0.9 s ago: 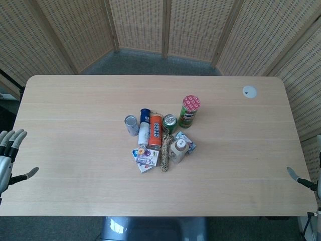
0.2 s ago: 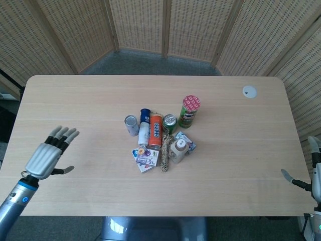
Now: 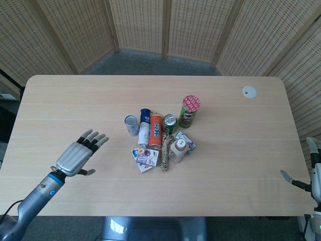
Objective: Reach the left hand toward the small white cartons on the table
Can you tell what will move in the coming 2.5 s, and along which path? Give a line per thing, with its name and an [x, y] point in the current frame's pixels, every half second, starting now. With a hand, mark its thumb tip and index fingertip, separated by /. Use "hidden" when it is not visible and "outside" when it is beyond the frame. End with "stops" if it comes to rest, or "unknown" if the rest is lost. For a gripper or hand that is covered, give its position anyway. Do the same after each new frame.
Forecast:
white and purple carton: [147, 157] [147, 157] [147, 157] [147, 157] [145, 157] [146, 148]
left robot hand: [94, 171]/[108, 138] [132, 174]/[151, 146] [143, 172]/[162, 145] [144, 170]/[160, 146] [144, 166]/[155, 150] [143, 157]/[155, 140]

